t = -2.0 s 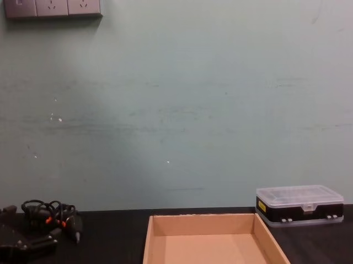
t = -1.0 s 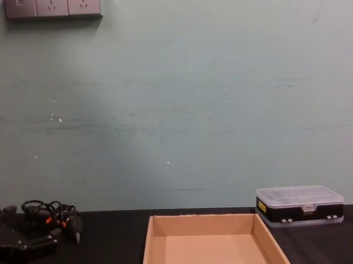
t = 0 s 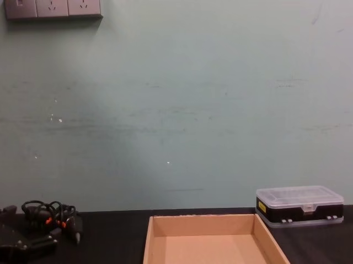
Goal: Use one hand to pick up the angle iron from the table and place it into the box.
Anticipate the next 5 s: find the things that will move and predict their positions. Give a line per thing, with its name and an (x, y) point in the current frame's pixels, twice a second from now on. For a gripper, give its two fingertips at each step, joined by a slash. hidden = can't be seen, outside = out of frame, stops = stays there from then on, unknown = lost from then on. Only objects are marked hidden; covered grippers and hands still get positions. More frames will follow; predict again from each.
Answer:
gray metal angle iron: hidden hidden hidden (255, 207) (248, 232) (246, 245) (247, 251) (254, 260) stops
right gripper: outside outside outside (259, 208)/(265, 202) (252, 233)/(258, 228) (249, 246)/(255, 241) (249, 253)/(255, 247) (247, 253)/(260, 241) (277, 245)/(296, 229) (307, 238)/(331, 216) (325, 233)/(352, 209)

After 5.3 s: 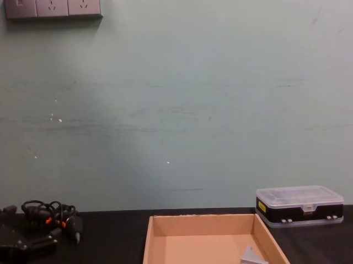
gray metal angle iron: hidden hidden hidden hidden hidden hidden hidden hidden (236, 221) (227, 229) (216, 239)
right gripper: outside outside outside outside outside outside outside outside (231, 232)/(247, 210) (221, 239)/(237, 219) (209, 249)/(225, 230)

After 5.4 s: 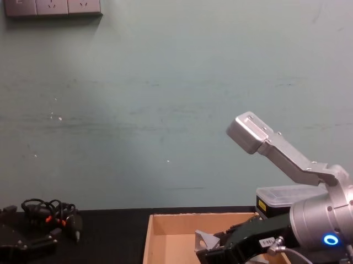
gray metal angle iron: (207, 248) (209, 252) (211, 256) stops
right gripper: (199, 256)/(216, 239) (201, 250)/(223, 228) (202, 243)/(230, 218) (207, 240)/(233, 206) (224, 259)/(222, 241) outside outside outside outside outside outside

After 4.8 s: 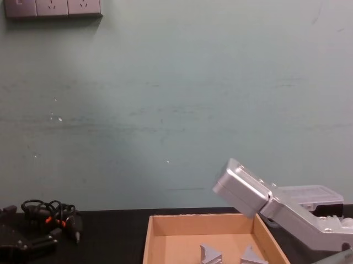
gray metal angle iron: hidden hidden (200, 249) (196, 234) (187, 231) (182, 241) (179, 247) (177, 251) (176, 256) (175, 261) (175, 261)
right gripper: outside outside (176, 259)/(190, 234) (173, 241)/(193, 220) (165, 236)/(189, 216) (161, 245)/(185, 227) (159, 252)/(183, 233) (157, 256)/(181, 236) (155, 261)/(180, 237) (157, 259)/(183, 232) (173, 234)/(202, 207)

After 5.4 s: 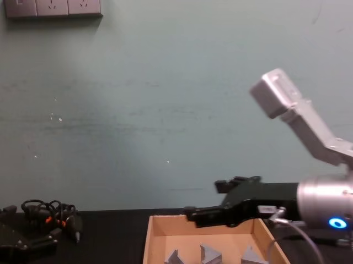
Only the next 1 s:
right gripper: (186, 213)/(217, 186) (249, 202)/(284, 174) (281, 213)/(320, 186)

